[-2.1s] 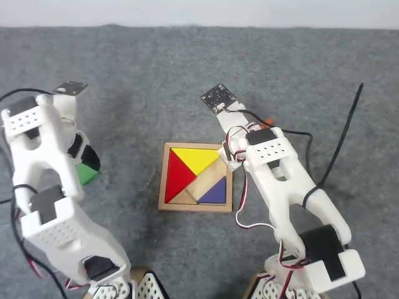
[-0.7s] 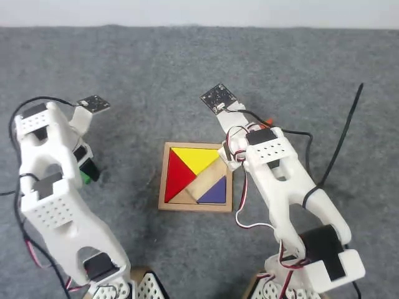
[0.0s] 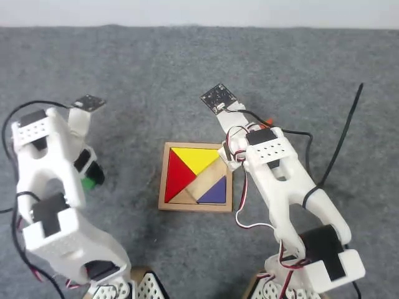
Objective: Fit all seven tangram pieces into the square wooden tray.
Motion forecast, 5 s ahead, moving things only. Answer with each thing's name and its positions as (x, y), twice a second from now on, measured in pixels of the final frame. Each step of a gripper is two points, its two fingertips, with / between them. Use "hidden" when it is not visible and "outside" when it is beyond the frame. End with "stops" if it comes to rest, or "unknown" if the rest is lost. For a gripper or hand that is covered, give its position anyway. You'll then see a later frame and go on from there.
green square piece: (84, 177) (127, 175) hidden hidden hidden (199, 180) (199, 180) hidden hidden (201, 186) (201, 186)
left gripper: (100, 183)/(75, 171) (142, 176)/(116, 174) (176, 174)/(152, 171) (203, 171)/(179, 167) (199, 159)/(172, 153) (167, 143)/(139, 147) (108, 129)/(83, 153) (87, 127)/(67, 157) (88, 126)/(68, 157) (90, 127)/(70, 157) (92, 130)/(71, 159)
right gripper: (237, 157)/(254, 143) (241, 156)/(259, 143) (243, 154)/(262, 144) (246, 153)/(265, 145) (246, 153)/(265, 145) (231, 166)/(248, 155) (207, 189)/(216, 173) (202, 195)/(208, 174) (199, 195)/(208, 175) (197, 193)/(209, 176) (197, 189)/(212, 174)

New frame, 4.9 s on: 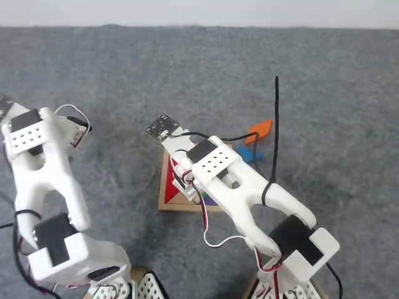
small blue triangle piece: (249, 155) hidden hidden hidden (249, 155) hidden hidden hidden hidden (255, 158) (263, 152)
right gripper: (195, 192)/(210, 177) (204, 179)/(219, 164) (212, 172)/(227, 158) (219, 166)/(235, 153) (245, 152)/(263, 146) (246, 159)/(261, 147) (247, 167)/(257, 149) (247, 167)/(255, 151) (247, 166)/(254, 153) (250, 163)/(258, 151) (249, 159)/(258, 149)

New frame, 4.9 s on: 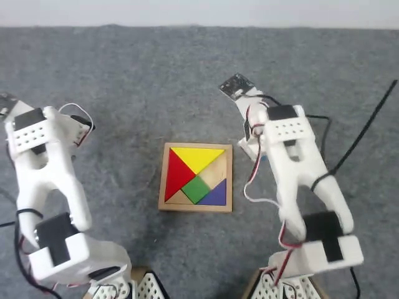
right gripper: (256, 155)/(266, 145) (220, 177)/(229, 167) (212, 182)/(221, 172) (209, 185)/(218, 175) (205, 191)/(213, 180) (200, 194)/(206, 182) (203, 186)/(211, 175) (204, 184)/(212, 173) stops

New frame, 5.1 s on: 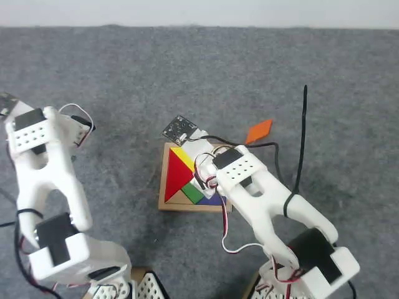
orange parallelogram piece: (259, 131) (259, 131) (259, 131) (259, 131) (259, 131) hidden (259, 132) (259, 133) (259, 134) (263, 137) (264, 149)
right gripper: (205, 183)/(213, 172) (218, 173)/(227, 163) (214, 177)/(222, 166) (206, 185)/(214, 172) (216, 175)/(226, 163) (242, 146)/(259, 140) (251, 134)/(271, 132) (250, 134)/(270, 132) (250, 133)/(269, 133) (253, 135)/(272, 135) (253, 147)/(273, 145)

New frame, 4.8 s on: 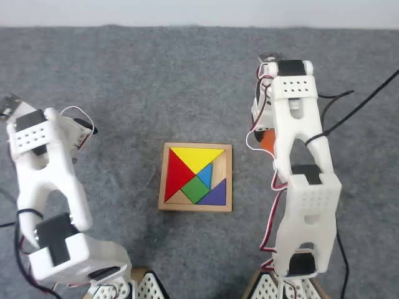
orange parallelogram piece: (269, 141) (256, 161) (232, 186) (222, 189) (220, 190) (219, 190) (217, 190) hidden hidden hidden hidden
right gripper: (259, 138)/(278, 138) (246, 160)/(264, 156) (223, 190)/(238, 179) (217, 196)/(229, 182) (219, 199)/(226, 183) (222, 201)/(225, 183) (221, 202)/(222, 185) (223, 205)/(224, 192) (222, 207)/(223, 194) (220, 208)/(221, 194) (218, 209)/(219, 195)

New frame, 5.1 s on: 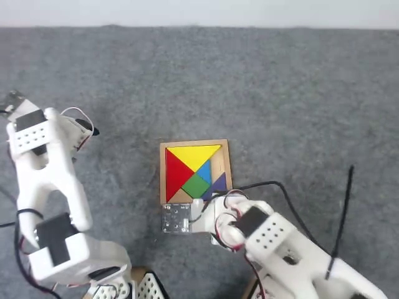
orange parallelogram piece: hidden hidden hidden (244, 161) (235, 163) (230, 165) (224, 166) (218, 165) stops
left gripper: (99, 133)/(75, 161) (99, 133)/(75, 161) (99, 133)/(75, 161) (99, 133)/(75, 161) (99, 133)/(75, 161) (99, 133)/(75, 161) (99, 133)/(75, 161) (99, 133)/(75, 161) (99, 133)/(75, 161) (111, 131)/(85, 156) (130, 136)/(101, 150)
right gripper: (218, 209)/(218, 195) (224, 193)/(229, 182) (231, 178)/(240, 170) (238, 162)/(251, 157) (228, 165)/(241, 160) (223, 166)/(236, 161) (216, 169)/(230, 163) (208, 172)/(222, 165) (206, 164)/(221, 157) (231, 164)/(250, 156) (251, 168)/(270, 163)

